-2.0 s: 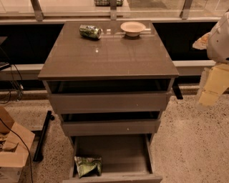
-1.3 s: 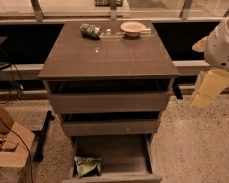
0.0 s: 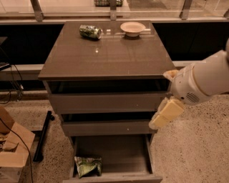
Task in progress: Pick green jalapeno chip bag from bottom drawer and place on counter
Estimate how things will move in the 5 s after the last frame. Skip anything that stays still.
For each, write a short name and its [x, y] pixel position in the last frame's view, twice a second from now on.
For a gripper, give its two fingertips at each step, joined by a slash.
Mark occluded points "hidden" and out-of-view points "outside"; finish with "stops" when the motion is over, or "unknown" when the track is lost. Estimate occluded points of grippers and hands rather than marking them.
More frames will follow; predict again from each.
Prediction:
robot gripper with yellow fingers: [164, 74]/[152, 127] [150, 87]/[138, 133] [140, 98]/[129, 139] [133, 108]/[121, 145] [125, 118]/[113, 150] [121, 127]/[109, 157] [117, 136]/[105, 163] [114, 142]/[103, 166] [113, 145]/[101, 167] [109, 147]/[96, 167] [103, 149]/[89, 167]

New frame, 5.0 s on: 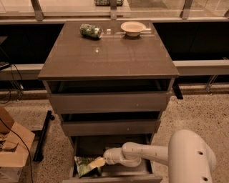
green jalapeno chip bag: [88, 166] [88, 166] [87, 166] [86, 166] [86, 165] [86, 165] [85, 168] [92, 165] [105, 152] [111, 130] [111, 106]
robot gripper with yellow fingers: [103, 149]/[89, 167] [98, 151]/[85, 168] [91, 159]/[84, 168] [88, 162]/[86, 166] [89, 161]/[87, 165] [91, 160]/[88, 165] [93, 160]/[88, 169] [104, 157]/[97, 167] [118, 145]/[111, 155] [125, 123]/[117, 133] [125, 98]/[118, 108]

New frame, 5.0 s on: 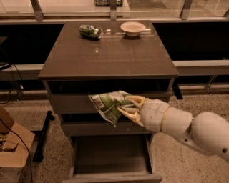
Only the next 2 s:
green jalapeno chip bag: [111, 106] [106, 88] [103, 76] [103, 65] [101, 54]
robot gripper with yellow fingers: [125, 98]/[118, 108] [121, 79]/[114, 89] [118, 67]/[111, 78] [116, 57]/[110, 66] [112, 45]/[108, 54]

